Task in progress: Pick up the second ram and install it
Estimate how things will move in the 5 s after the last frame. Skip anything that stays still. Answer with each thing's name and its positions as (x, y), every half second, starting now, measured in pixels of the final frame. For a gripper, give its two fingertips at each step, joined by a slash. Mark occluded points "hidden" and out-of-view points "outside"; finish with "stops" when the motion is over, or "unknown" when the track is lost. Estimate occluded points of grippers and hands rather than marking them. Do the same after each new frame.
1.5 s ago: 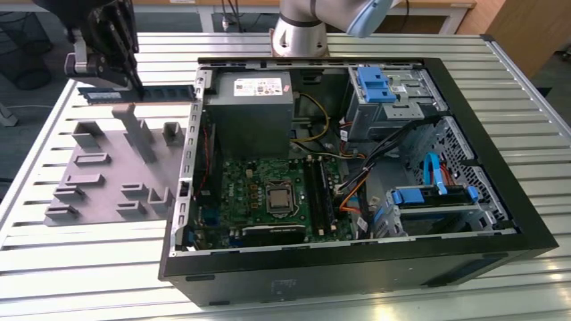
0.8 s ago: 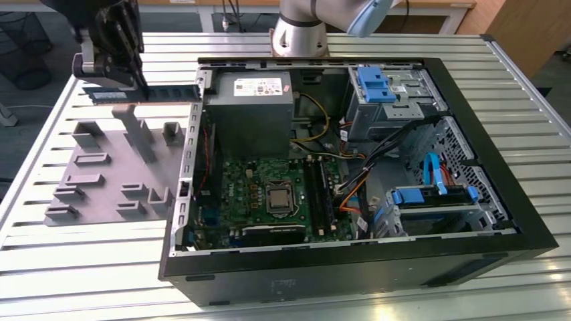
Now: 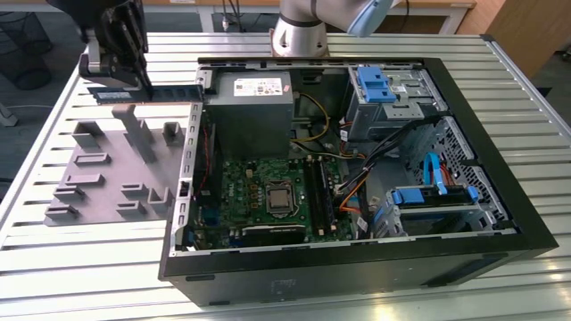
blue RAM stick: (146, 95) (149, 94) (152, 94) (156, 94) (161, 94) (166, 94) (171, 94) (177, 94) (186, 94) (195, 93) (206, 93)
gripper: (147, 100)/(146, 102) (149, 100)/(149, 102) (152, 100)/(151, 102) (154, 100)/(153, 102) (157, 100)/(157, 102) (163, 100)/(162, 102) (169, 100)/(169, 102) (176, 99)/(175, 102) (183, 99)/(183, 102) (193, 99)/(193, 102) (203, 99)/(203, 101)

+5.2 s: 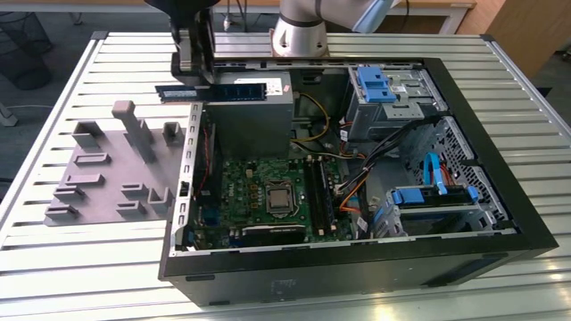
blue RAM stick: (211, 93) (222, 93) (233, 92) (244, 92) (257, 92) (271, 92) (285, 92) (292, 92) (299, 91) (306, 91) (306, 91)
gripper: (207, 99)/(207, 101) (218, 99)/(217, 101) (229, 98)/(228, 101) (241, 98)/(241, 101) (252, 98)/(252, 100) (264, 98)/(264, 100) (277, 98)/(278, 100) (293, 97)/(293, 100) (299, 97)/(299, 99) stops

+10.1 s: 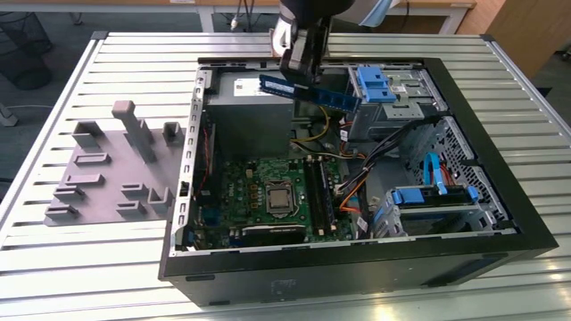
blue RAM stick: (308, 94) (308, 95) (309, 97) (309, 98) (310, 100) (310, 101) (310, 103) (310, 104) stops

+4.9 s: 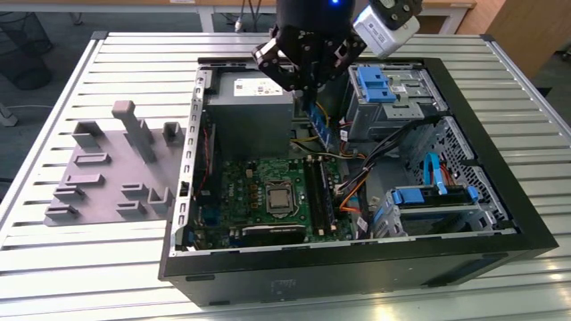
blue RAM stick: (310, 108) (310, 109) (310, 110) (310, 111) (310, 112) (311, 115) (311, 118) (312, 121) (312, 124) stops
gripper: (307, 109)/(304, 110) (307, 110)/(304, 110) (307, 110)/(304, 111) (307, 111)/(304, 111) (308, 112)/(305, 112) (309, 114)/(306, 114) (310, 117)/(307, 117) (311, 121)/(308, 121) stops

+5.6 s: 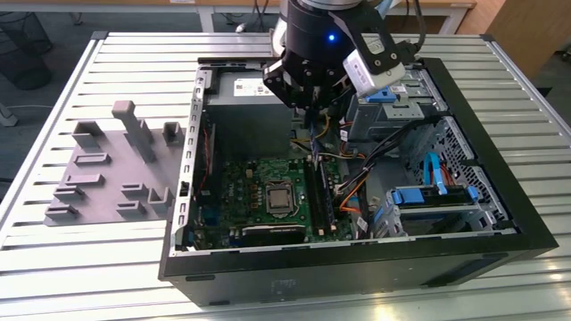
blue RAM stick: (312, 130) (313, 135) (314, 139) (314, 142) (314, 143) (314, 147) (315, 150) (315, 154) (316, 158) (316, 161) (317, 163)
gripper: (311, 126)/(308, 126) (310, 130)/(307, 130) (311, 134)/(309, 134) (311, 135)/(309, 135) (311, 136)/(308, 136) (310, 139)/(307, 139) (309, 143)/(307, 144) (309, 147)/(306, 148) (312, 150)/(309, 150) stops

